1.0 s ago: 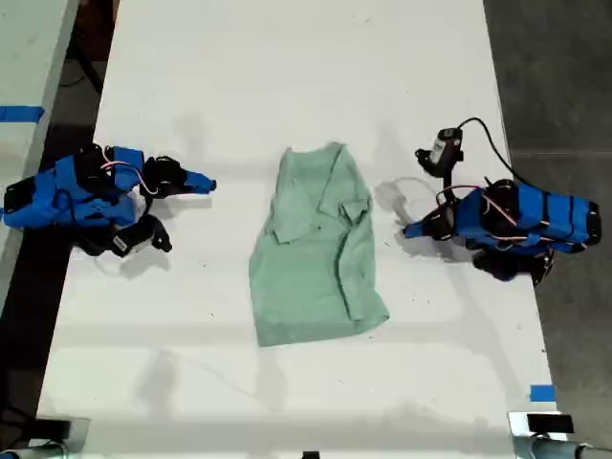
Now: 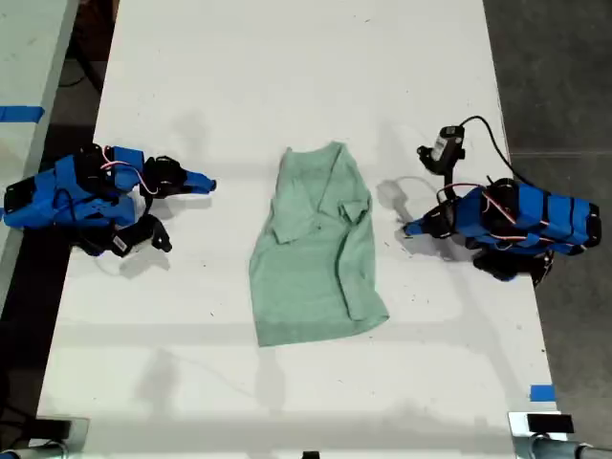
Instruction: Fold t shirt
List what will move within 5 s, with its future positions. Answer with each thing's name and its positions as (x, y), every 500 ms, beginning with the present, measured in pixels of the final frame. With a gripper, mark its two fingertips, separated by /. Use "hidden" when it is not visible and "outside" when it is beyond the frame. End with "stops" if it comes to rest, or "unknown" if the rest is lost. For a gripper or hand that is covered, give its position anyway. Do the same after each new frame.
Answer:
light green t-shirt: (317, 252) (317, 252) (317, 252) (317, 252) (317, 252) (313, 252) (304, 253) (307, 250) (310, 246) stops
robot's left gripper: (214, 190)/(215, 189) (214, 193)/(217, 191) (218, 217)/(218, 216) (233, 241)/(245, 237) (260, 287)/(278, 287) (263, 301)/(264, 301) (260, 289)/(260, 289) (306, 267)/(306, 267) (333, 271)/(341, 275) (271, 161)/(271, 161) (221, 184)/(221, 183)

